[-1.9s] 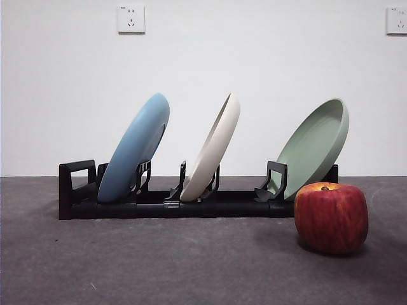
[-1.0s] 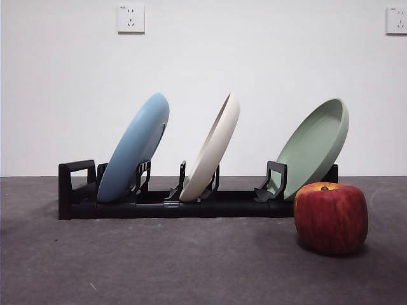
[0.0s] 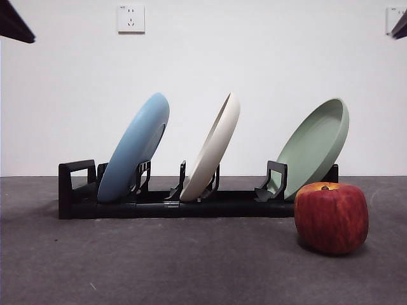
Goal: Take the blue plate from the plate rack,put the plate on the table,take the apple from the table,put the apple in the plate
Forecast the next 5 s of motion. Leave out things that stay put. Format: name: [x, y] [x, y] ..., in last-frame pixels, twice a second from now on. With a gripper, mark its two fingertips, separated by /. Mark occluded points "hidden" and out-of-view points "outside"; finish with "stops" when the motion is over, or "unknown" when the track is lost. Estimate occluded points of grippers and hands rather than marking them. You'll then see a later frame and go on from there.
blue plate: [134, 147] [134, 147] [133, 147] [136, 145] [141, 51] [97, 10] [101, 54] [175, 211] [171, 237] [169, 243] [169, 243]
left gripper: [34, 41]/[54, 0] [75, 59]/[102, 28] [125, 105]/[154, 86] [152, 106]/[164, 105] outside outside [173, 57]/[174, 67] [227, 208]/[228, 227] [215, 240]/[219, 285] outside outside
right gripper: [390, 34]/[395, 39] [364, 43]/[398, 74] [364, 45]/[399, 76] [366, 47]/[400, 78] [367, 48]/[402, 79] [375, 57]/[405, 87] [379, 61]/[406, 91] [380, 62]/[406, 92] [379, 62]/[406, 92] [328, 88]/[384, 116] [292, 176]/[355, 178]

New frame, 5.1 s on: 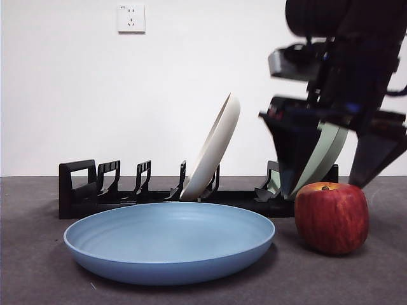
red apple: [331, 218] [335, 212] [289, 146] [185, 114] [170, 211] [166, 213] stops
right gripper: [287, 198]/[350, 193] [298, 221]/[357, 209] [249, 159]/[309, 158] [139, 123]/[210, 134] [130, 225]/[199, 216] [140, 189]/[207, 190] [211, 24]/[259, 50] [320, 1]/[334, 8] outside [344, 65]/[348, 72] [344, 65]/[348, 72]

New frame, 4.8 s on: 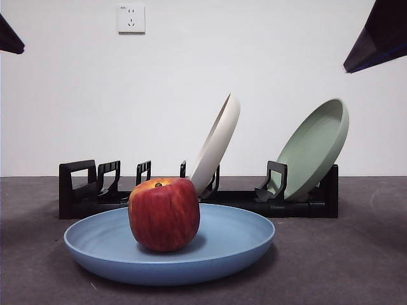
right gripper: [344, 65]/[348, 72] [344, 65]/[348, 72] [344, 65]/[348, 72] [349, 66]/[353, 73] [362, 68]/[366, 75] outside outside outside outside outside outside

